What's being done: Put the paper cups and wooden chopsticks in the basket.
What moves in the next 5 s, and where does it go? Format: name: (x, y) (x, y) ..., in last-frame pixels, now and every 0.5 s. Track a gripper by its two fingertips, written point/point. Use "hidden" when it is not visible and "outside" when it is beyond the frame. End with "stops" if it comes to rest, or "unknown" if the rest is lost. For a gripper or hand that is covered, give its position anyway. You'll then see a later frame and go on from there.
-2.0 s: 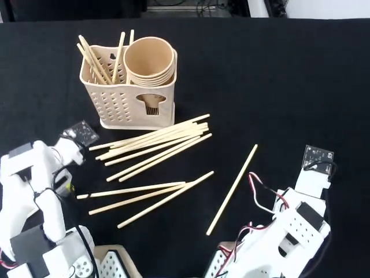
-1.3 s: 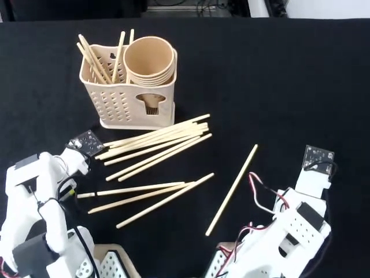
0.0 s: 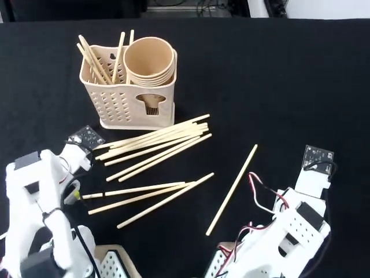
wooden chopstick: (132, 191) (131, 185) (129, 180) stops
wooden chopstick: (23, 223) (23, 223) (23, 223) (23, 223) (23, 220) (23, 203) (23, 196) stops
left gripper: (77, 198)/(60, 193) (77, 197)/(60, 192) (77, 194)/(62, 188) (85, 184)/(68, 177) (84, 183)/(66, 176) (75, 195)/(61, 186) (65, 192)/(48, 186) (31, 185)/(16, 191) (5, 186)/(0, 198) (0, 187)/(0, 199) (0, 188)/(0, 196)

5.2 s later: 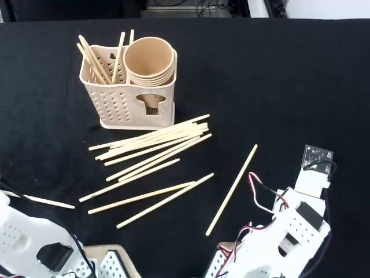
wooden chopstick: (23, 196) (24, 195) (25, 156) (34, 69) (66, 28) (88, 49) (95, 70) stops
left gripper: (0, 189)/(0, 194) (0, 179)/(0, 184) (2, 129)/(0, 134) (12, 33)/(6, 37) (45, 0)/(36, 0) (75, 7)/(63, 8) (116, 55)/(89, 60) (172, 162)/(157, 152) (170, 169)/(159, 157) (166, 175)/(159, 163) (158, 174)/(155, 167)

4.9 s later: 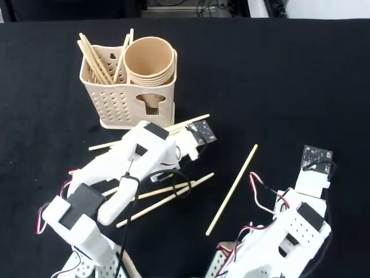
wooden chopstick: (132, 183) (126, 173) (47, 42) (70, 33) (93, 69) (94, 72) stops
wooden chopstick: (165, 200) (165, 200) (165, 200) (165, 200) (165, 200) (165, 200) (165, 200) (165, 200) hidden hidden (141, 202)
left gripper: (160, 176)/(157, 170) (150, 163)/(147, 158) (32, 27)/(24, 26) (53, 8)/(40, 9) (111, 63)/(85, 65) (168, 160)/(149, 148) (181, 197)/(166, 183) (181, 200)/(170, 187) (175, 199)/(169, 188) (174, 197)/(169, 188) (173, 195)/(169, 187)

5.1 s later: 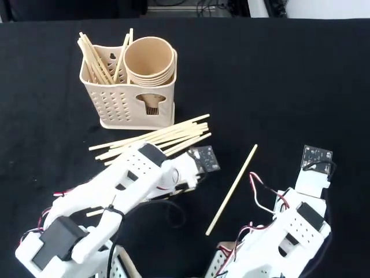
wooden chopstick: (140, 195) (140, 195) (141, 194) (142, 192) (143, 194) (145, 196) (145, 196) (143, 190) (141, 179) (142, 177) (143, 183)
wooden chopstick: (141, 202) (141, 202) (142, 201) (145, 198) (145, 196) (146, 197) (147, 199) (145, 194) (142, 190) stops
wooden chopstick: (165, 156) (165, 156) (165, 156) (165, 156) (165, 156) (165, 156) (165, 156) (165, 156) (165, 156) (165, 160) (167, 166)
left gripper: (172, 195)/(169, 186) (178, 197)/(171, 184) (184, 198)/(175, 183) (183, 195)/(176, 182) (180, 192)/(178, 185) (184, 193)/(182, 186) (190, 195)/(183, 183) (185, 190)/(180, 179) (180, 169)/(174, 160) (180, 165)/(172, 152) (182, 174)/(174, 158)

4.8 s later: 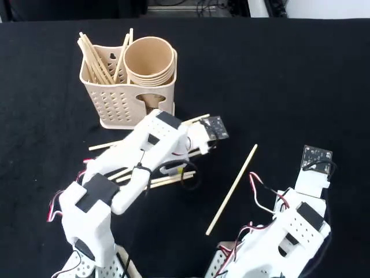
wooden chopstick: (143, 180) (144, 188) (145, 190) (145, 190) (145, 190) (145, 192) (145, 192) hidden hidden hidden (87, 38)
wooden chopstick: (142, 188) (144, 194) (144, 195) (145, 195) (145, 194) (146, 194) (146, 195) hidden hidden hidden (91, 37)
left gripper: (180, 171)/(172, 155) (183, 178)/(176, 162) (186, 183)/(178, 167) (188, 187)/(180, 172) (189, 191)/(182, 176) (186, 192)/(182, 181) (180, 188)/(178, 181) (173, 173)/(171, 167) (118, 100)/(113, 95) (95, 51)/(89, 51) (72, 2)/(65, 6)

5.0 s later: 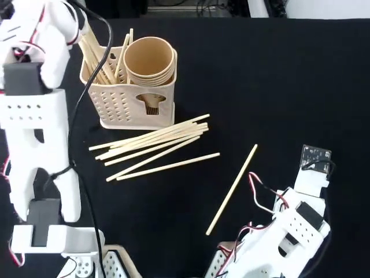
wooden chopstick: (87, 38) (94, 59) hidden (95, 81) (95, 81) (95, 81) (95, 81) (95, 81) hidden hidden hidden
wooden chopstick: (91, 37) (98, 57) hidden (103, 65) stops
wooden chopstick: (168, 167) (168, 167) (168, 167) (168, 167) (168, 167) (169, 168) (169, 168) hidden hidden hidden (106, 65)
left gripper: (72, 2)/(65, 6) (100, 18)/(78, 25) (144, 63)/(115, 60) (169, 149)/(152, 136) (177, 155)/(166, 145) (185, 161)/(179, 153) (175, 157)/(172, 151) (140, 137)/(136, 132) (125, 111)/(115, 109) (124, 83)/(106, 83) (123, 54)/(96, 57)
right gripper: (300, 203)/(294, 202) (300, 203)/(294, 202) (304, 203)/(298, 201) (320, 203)/(314, 202) (328, 206)/(322, 204) (336, 209)/(330, 207) (340, 212)/(334, 210) (336, 214)/(330, 212) (331, 212)/(326, 211) (327, 209)/(321, 207) (322, 206)/(316, 204)

